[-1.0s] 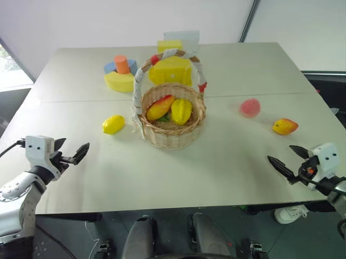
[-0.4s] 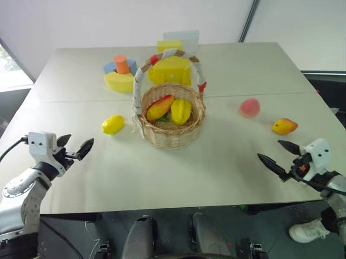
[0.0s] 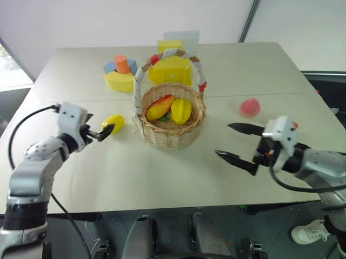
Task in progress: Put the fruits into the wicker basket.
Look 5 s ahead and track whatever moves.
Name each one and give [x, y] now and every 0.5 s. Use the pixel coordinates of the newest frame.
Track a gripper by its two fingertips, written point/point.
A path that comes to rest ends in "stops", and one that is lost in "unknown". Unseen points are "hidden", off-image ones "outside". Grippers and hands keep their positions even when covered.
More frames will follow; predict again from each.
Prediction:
yellow lemon: [114, 125] [114, 124] [116, 119] [164, 114] [169, 124] [168, 125] [167, 126] [167, 126] [163, 126] [169, 126] [165, 126]
red-yellow pear: [285, 127] [285, 127] [286, 127] [291, 129] [287, 127] [285, 127] [284, 126] [278, 119] [241, 118] [181, 97] [170, 115]
left gripper: [94, 114]/[115, 124] [107, 117]/[122, 127] [111, 112]/[126, 123] [160, 103]/[178, 117] [172, 98]/[193, 115] [185, 108]/[202, 129] [192, 117]/[208, 141] [190, 119]/[204, 142] [155, 118]/[168, 138] [145, 119]/[161, 139] [156, 117]/[172, 137]
right gripper: [227, 125]/[214, 151] [198, 121]/[188, 152] [194, 119]/[184, 150] [207, 114]/[195, 140] [230, 114]/[216, 134] [272, 119]/[256, 130] [287, 121]/[271, 129] [284, 118]/[272, 125] [249, 118]/[239, 130] [190, 96]/[181, 110] [236, 92]/[219, 112]

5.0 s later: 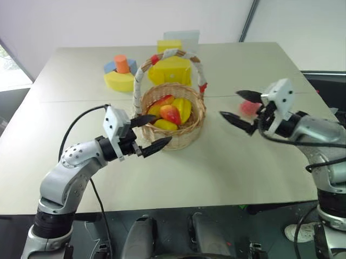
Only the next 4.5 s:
yellow lemon: [165, 126] [165, 126] [165, 126] [167, 126] [167, 126] [164, 126] [170, 121] [189, 100] [265, 99] [271, 101]
red-yellow pear: [170, 115] [168, 113] [168, 113] [168, 113] [168, 113] [166, 113] [173, 110] [196, 92] [275, 89] [279, 92]
pink peach: [250, 108] [250, 108] [251, 105] [234, 107] [205, 116] [187, 119] [193, 117] [209, 104] [285, 103] [291, 106]
wicker basket: [171, 105] [171, 105] [171, 105] [172, 105] [172, 105] [169, 105] [178, 101] [205, 81] [285, 83] [290, 85]
left gripper: [156, 117]/[172, 137] [168, 114]/[184, 136] [169, 114]/[185, 136] [160, 115]/[177, 136] [147, 117]/[164, 136] [139, 117]/[157, 136] [147, 116]/[163, 136] [150, 117]/[167, 137] [153, 111]/[170, 128] [135, 115]/[153, 129]
right gripper: [236, 92]/[219, 112] [258, 97]/[240, 101] [257, 99]/[242, 105] [240, 97]/[225, 108] [212, 94]/[197, 114] [212, 91]/[196, 112] [214, 83]/[196, 90] [242, 75]/[235, 77] [320, 84]/[310, 89] [334, 86]/[315, 86]

